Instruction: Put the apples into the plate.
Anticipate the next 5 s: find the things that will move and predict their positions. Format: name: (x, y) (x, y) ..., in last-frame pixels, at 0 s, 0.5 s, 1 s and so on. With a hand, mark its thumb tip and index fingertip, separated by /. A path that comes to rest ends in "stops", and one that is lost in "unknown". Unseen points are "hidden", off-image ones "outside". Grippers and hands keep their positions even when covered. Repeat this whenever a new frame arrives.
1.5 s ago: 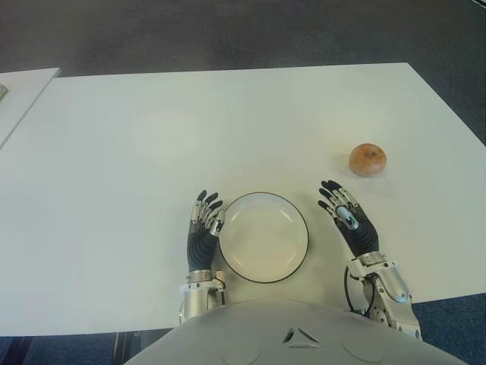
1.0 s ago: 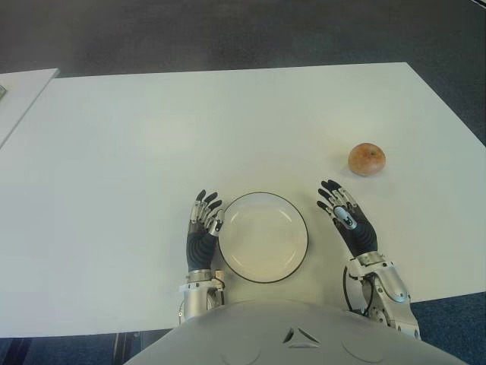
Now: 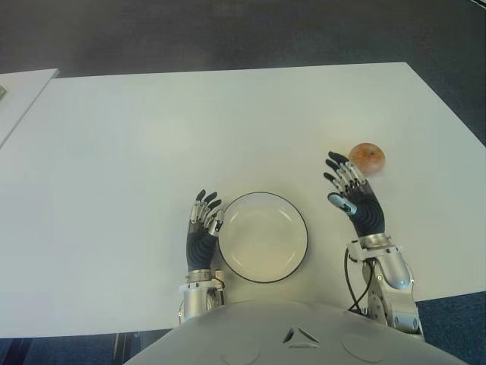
right robot hand: (329, 196)/(330, 153) (325, 184)/(328, 135) (322, 173)/(327, 117) (333, 168)/(340, 122) (343, 163)/(351, 122) (344, 166)/(353, 126) (345, 167)/(352, 128) (344, 168)/(352, 131) (345, 170)/(353, 134) stops

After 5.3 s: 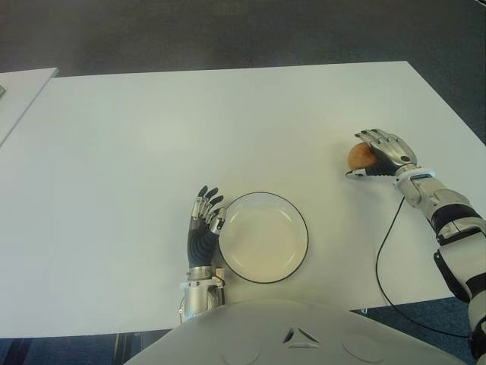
red-yellow apple: (367, 160) (367, 159) (368, 159) (368, 159) (366, 152) (364, 141) (352, 129) (333, 126) (306, 142) (281, 167) (273, 186)
right robot hand: (346, 175)/(355, 135) (348, 177)/(355, 141) (349, 177)/(355, 143) (349, 177)/(355, 144) (347, 171)/(354, 137) (344, 160)/(352, 125) (332, 149)/(341, 111) (314, 150)/(320, 107) (291, 169)/(289, 123) (272, 196)/(261, 149) (267, 216)/(250, 170)

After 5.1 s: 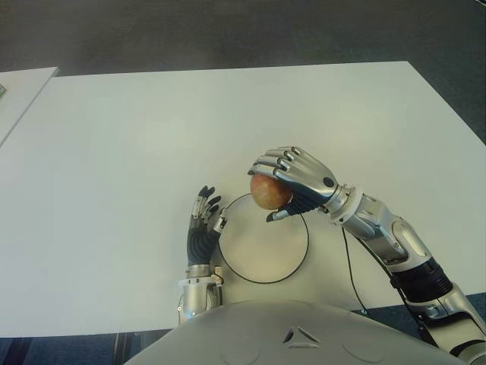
red-yellow apple: (272, 189) (272, 202) (271, 205) (270, 209) (269, 214) (270, 221) (267, 234) (253, 247) (241, 250) (244, 251) (248, 255)
right robot hand: (267, 220)/(248, 173) (269, 233)/(248, 186) (269, 237)/(247, 190) (268, 241)/(245, 194) (268, 247)/(245, 198) (271, 256)/(246, 206) (270, 263)/(240, 207) (267, 264)/(231, 202) (267, 264)/(230, 201) (266, 251)/(235, 188) (271, 218)/(252, 160)

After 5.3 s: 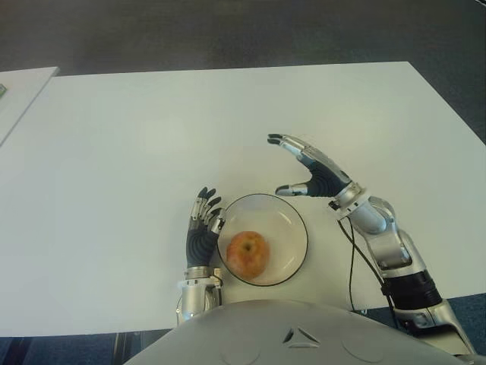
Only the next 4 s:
left robot hand: (223, 209)/(206, 187) (222, 210)/(204, 189) (219, 211)/(202, 190) (209, 212)/(191, 194) (202, 213)/(186, 196) (202, 210)/(191, 193) (206, 205)/(195, 187) (211, 199)/(200, 180) (213, 195)/(203, 176)
right robot hand: (276, 192)/(267, 141) (298, 181)/(300, 142) (323, 178)/(323, 150) (344, 190)/(333, 169) (342, 192)/(336, 172) (340, 192)/(335, 170) (336, 192)/(332, 170) (331, 193)/(328, 170) (329, 193)/(327, 170)

